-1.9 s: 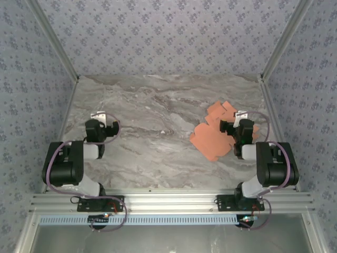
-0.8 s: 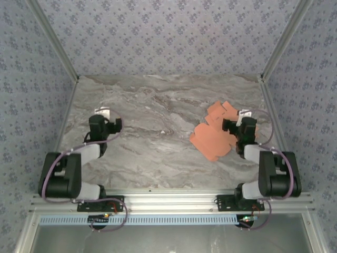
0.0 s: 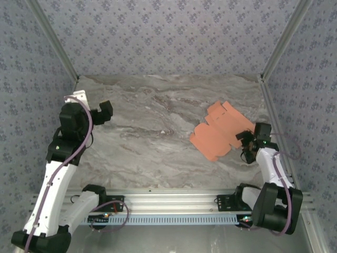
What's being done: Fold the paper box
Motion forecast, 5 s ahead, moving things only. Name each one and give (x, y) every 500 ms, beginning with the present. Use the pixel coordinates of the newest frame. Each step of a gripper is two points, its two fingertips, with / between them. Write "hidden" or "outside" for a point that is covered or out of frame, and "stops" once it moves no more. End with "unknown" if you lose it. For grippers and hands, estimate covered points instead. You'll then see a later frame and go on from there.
orange paper box: (221, 131) (221, 131) (221, 131) (222, 132) (223, 134) (223, 136) (221, 134) (214, 130) (194, 128) (175, 131) (166, 135)
robot's left gripper: (84, 107)/(106, 103) (96, 108)/(116, 105) (97, 109)/(117, 106) (99, 115)/(119, 112) (107, 118)/(124, 112) (118, 127)/(133, 118) (121, 124)/(136, 116) (121, 119)/(136, 111) (118, 121)/(134, 114) (124, 136)/(137, 131) (133, 138)/(141, 135)
robot's right gripper: (239, 138)/(246, 154) (234, 144)/(238, 158) (226, 139)/(231, 153) (224, 143)/(229, 152) (226, 146)/(232, 157) (226, 143)/(235, 155) (228, 146)/(237, 158) (224, 146)/(224, 146) (208, 136)/(208, 136) (190, 135)/(190, 135) (185, 135)/(185, 135)

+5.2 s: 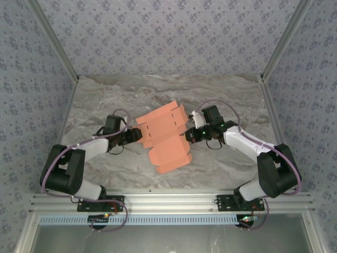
orange paper box: (165, 136) (165, 138) (164, 139) (167, 138) (169, 139) (170, 140) (171, 142) (173, 143) (173, 142) (172, 140) (171, 137)
robot's left gripper: (133, 137)/(141, 135) (136, 132)/(136, 132) (137, 127)/(137, 127) (139, 125)/(139, 125) (140, 127)/(140, 127) (141, 129)/(141, 129) (141, 130)/(141, 130) (144, 132)/(144, 132) (144, 132)/(144, 132) (142, 131)/(142, 131) (141, 130)/(141, 130)
robot's right gripper: (185, 137)/(185, 137) (185, 139)/(185, 139) (187, 136)/(192, 135) (172, 136)/(178, 133) (145, 143)/(159, 136) (150, 140)/(165, 134) (160, 142)/(174, 137) (162, 140)/(176, 136) (170, 115)/(182, 125) (162, 110)/(170, 124) (161, 112)/(168, 127)

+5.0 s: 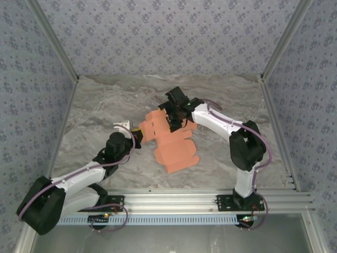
orange paper box: (171, 137) (170, 137) (166, 140) (175, 143) (176, 137) (173, 125) (175, 126) stops
robot's left gripper: (141, 130)/(141, 130) (140, 132)/(140, 132) (136, 132)/(136, 132) (132, 134)/(140, 134) (126, 132)/(138, 132) (127, 134)/(138, 133) (129, 120)/(144, 122) (138, 125)/(153, 128) (141, 128)/(156, 131) (149, 134)/(163, 138) (144, 127)/(158, 132)
robot's right gripper: (161, 112)/(168, 127) (161, 109)/(167, 124) (162, 114)/(165, 122) (162, 121)/(162, 122) (166, 119)/(166, 119) (161, 110)/(161, 110) (162, 113)/(162, 113) (163, 113)/(163, 114) stops

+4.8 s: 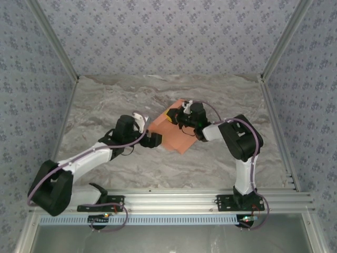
robot's left gripper: (148, 132)/(162, 137) (132, 135)/(148, 137) (127, 137)/(144, 138) (134, 136)/(150, 139) (151, 133)/(160, 136) (155, 135)/(165, 139) (155, 135)/(165, 139) (119, 125)/(135, 123) (127, 133)/(143, 132) (139, 134)/(153, 134) (146, 133)/(159, 136)

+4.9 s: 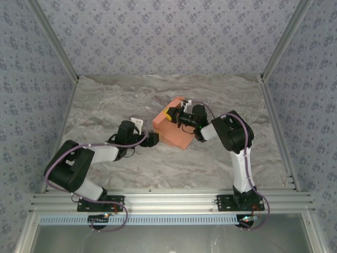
robot's left gripper: (144, 134)/(158, 136) (147, 129)/(160, 135) (147, 129)/(159, 135) (141, 135)/(154, 141) (142, 132)/(155, 139) (146, 128)/(159, 136) (129, 132)/(145, 140) (142, 129)/(154, 140) (147, 129)/(157, 144) (139, 130)/(151, 140) (142, 130)/(151, 138)

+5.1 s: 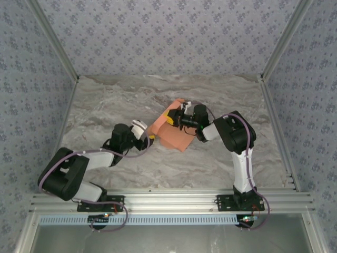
robot's left gripper: (145, 129)/(153, 136) (151, 129)/(157, 137) (150, 138)/(156, 148) (143, 132)/(152, 141) (147, 132)/(155, 141) (150, 132)/(156, 139) (147, 134)/(154, 142) (148, 135)/(153, 141) (152, 133)/(156, 138) (156, 135)/(160, 140) (160, 137)/(165, 141)

